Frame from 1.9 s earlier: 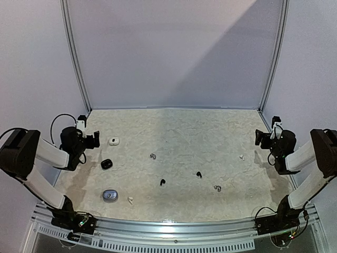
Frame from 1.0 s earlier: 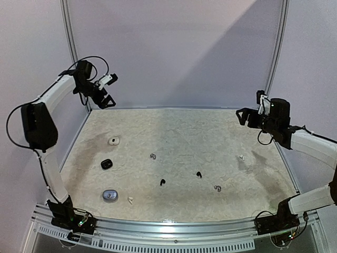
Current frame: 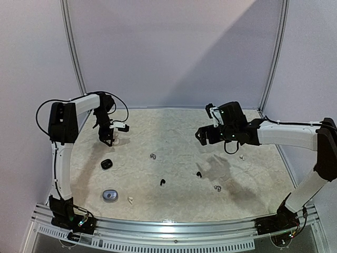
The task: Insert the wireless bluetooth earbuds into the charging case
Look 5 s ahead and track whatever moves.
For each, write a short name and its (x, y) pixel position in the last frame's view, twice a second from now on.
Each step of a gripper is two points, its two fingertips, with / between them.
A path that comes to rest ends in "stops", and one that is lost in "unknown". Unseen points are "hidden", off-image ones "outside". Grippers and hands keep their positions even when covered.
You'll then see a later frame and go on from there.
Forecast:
white charging case: (114, 141) (115, 140) (130, 133) (149, 123) (152, 120) (152, 120) (153, 119) (158, 112) (153, 110) stops
robot's left gripper: (111, 136)/(110, 146) (113, 140)/(113, 146) (122, 130)/(122, 136) (151, 113)/(149, 124) (156, 113)/(154, 124) (156, 112)/(154, 124) (154, 112)/(153, 134) (135, 120)/(137, 134) (149, 114)/(148, 122) (153, 117)/(152, 120) (153, 117)/(152, 121)
robot's right gripper: (196, 135)/(214, 130) (195, 135)/(213, 130) (196, 123)/(215, 121) (187, 109)/(202, 112) (160, 115)/(168, 118) (155, 116)/(161, 117) (155, 120)/(159, 121) (160, 112)/(162, 110) (155, 113)/(156, 109) stops

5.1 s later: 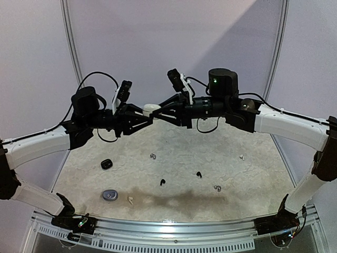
white charging case: (152, 111) (152, 113) (152, 117) (152, 122) (152, 126) (153, 124) stops
robot's left gripper: (153, 117)/(152, 121) (153, 120)/(152, 123) (152, 123)/(152, 127) (151, 131)/(150, 136) (151, 131)/(151, 136) (152, 130)/(152, 134) stops
robot's right gripper: (154, 114)/(155, 110) (155, 116)/(156, 112) (155, 121)/(158, 113) (155, 120)/(158, 114) (153, 118)/(158, 108) (152, 115)/(159, 105) (219, 110)/(234, 111) (236, 144)/(247, 142) (238, 156)/(246, 153) stops

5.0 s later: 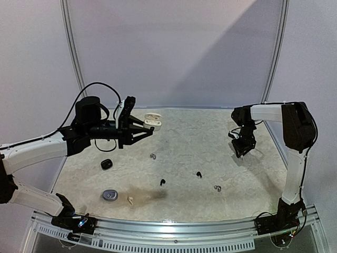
white charging case: (153, 122) (153, 122) (153, 122) (151, 116) (149, 103) (147, 98) (147, 99) stops
white earbud: (242, 158) (242, 158) (242, 158) (231, 142) (192, 106) (161, 96) (155, 92) (153, 98) (153, 99) (154, 98) (158, 129)
robot's left gripper: (151, 128)/(152, 132) (151, 128)/(152, 132) (151, 128)/(152, 132) (151, 123)/(152, 127) (148, 106)/(150, 110) (147, 104)/(149, 108) (147, 105)/(149, 109) stops
robot's right gripper: (239, 157)/(244, 155) (239, 158)/(244, 156) (240, 158)/(242, 157) (237, 152)/(239, 151) (186, 87)/(189, 86) (157, 88)/(160, 85) (152, 90)/(155, 87) (152, 95)/(154, 92) (152, 96)/(154, 92) (151, 96)/(154, 92) (152, 99)/(155, 95)

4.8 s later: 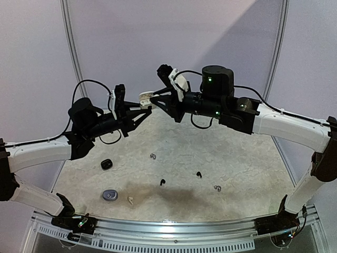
white charging case: (148, 101) (148, 102) (144, 104) (136, 107) (133, 113) (131, 119) (130, 122) stops
white earbud: (155, 97) (162, 164) (162, 192) (158, 192) (158, 192) (158, 192) (158, 192) (158, 192) hidden hidden hidden
robot's left gripper: (148, 106)/(150, 110) (148, 107)/(150, 110) (148, 110)/(150, 113) (136, 113)/(138, 115) (127, 124)/(129, 126) (129, 128)/(131, 130) stops
robot's right gripper: (151, 100)/(155, 95) (152, 99)/(155, 95) (160, 89)/(166, 83) (166, 134)/(172, 127) (143, 181)/(148, 178) (146, 188)/(150, 186) (148, 190)/(152, 188) (151, 193)/(153, 191) (151, 205)/(154, 202) (150, 204)/(152, 201) (148, 196)/(151, 194)

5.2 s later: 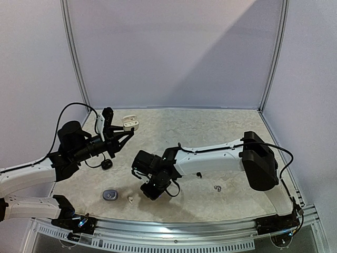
robot's left gripper: (130, 129)/(133, 132) (130, 129)/(133, 132) (130, 129)/(133, 132) (130, 129)/(133, 133) (130, 130)/(133, 133) (130, 130)/(133, 133) (130, 130)/(133, 133) (134, 128)/(136, 132) (133, 123)/(136, 127) (134, 124)/(136, 128) (135, 126)/(137, 130)
robot's right gripper: (149, 196)/(152, 195) (156, 199)/(158, 198) (151, 193)/(155, 189) (156, 189)/(162, 184) (156, 192)/(161, 188) (156, 194)/(160, 191) (159, 193)/(161, 191) (155, 131)/(158, 129) (138, 97)/(142, 94) (132, 106)/(135, 102) (135, 111)/(138, 107)

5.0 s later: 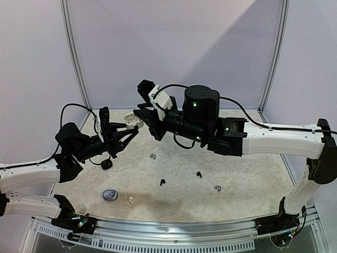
robot's left gripper: (135, 126)/(137, 130) (136, 125)/(138, 130) (136, 126)/(138, 130) (137, 126)/(139, 130) (137, 127)/(139, 131) (137, 127)/(139, 131) (137, 127)/(139, 131) (137, 127)/(139, 131) (137, 127)/(139, 131) (137, 125)/(138, 128) (134, 121)/(136, 123)
robot's right gripper: (135, 111)/(138, 107) (136, 114)/(139, 110) (137, 114)/(140, 111) (136, 116)/(140, 111) (137, 117)/(140, 112) (136, 118)/(140, 113) (137, 118)/(141, 113) (137, 118)/(141, 113) (137, 119)/(141, 113) (135, 122)/(142, 112) (135, 107)/(149, 93)

